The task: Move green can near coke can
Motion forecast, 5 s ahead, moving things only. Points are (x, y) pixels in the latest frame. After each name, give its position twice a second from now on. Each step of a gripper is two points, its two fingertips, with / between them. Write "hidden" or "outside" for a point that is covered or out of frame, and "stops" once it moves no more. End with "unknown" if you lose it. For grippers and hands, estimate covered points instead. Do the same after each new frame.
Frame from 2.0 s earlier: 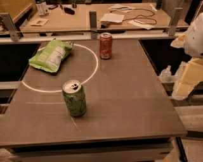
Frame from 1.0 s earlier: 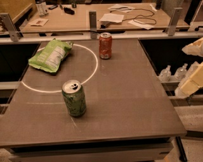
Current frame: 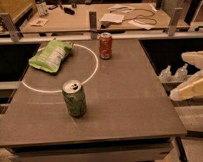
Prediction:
robot gripper: (171, 97)/(182, 56) (157, 104)/(169, 61) (145, 108)/(158, 64) (143, 109)/(156, 65) (128, 115)/(143, 71) (111, 122)/(126, 76) (96, 127)/(111, 78) (86, 128)/(102, 79) (78, 127)/(95, 79) (71, 126)/(88, 77) (67, 120)/(83, 78)

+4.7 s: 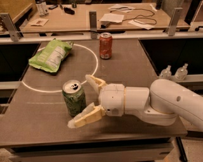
green soda can: (74, 98) (74, 98) (73, 98) (75, 97) (86, 94) (92, 92) (96, 86) (102, 76) (113, 64) (118, 61) (119, 62)
robot gripper: (69, 125)/(86, 77) (66, 118)/(81, 79) (63, 110)/(76, 80) (63, 103)/(75, 80) (74, 96)/(87, 77) (79, 92)/(94, 75) (83, 85)/(99, 70) (89, 75)/(106, 61) (101, 63)/(118, 51) (107, 59)/(124, 49) (108, 60)/(125, 50)

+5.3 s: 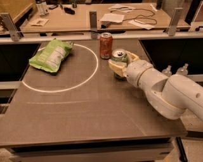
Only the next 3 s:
green soda can: (120, 64) (122, 62) (124, 59) (121, 55) (119, 53) stops
robot gripper: (109, 61)/(125, 51) (112, 59)/(128, 50) (114, 55)/(131, 48) (112, 51)/(128, 44) (110, 48)/(126, 42) stops

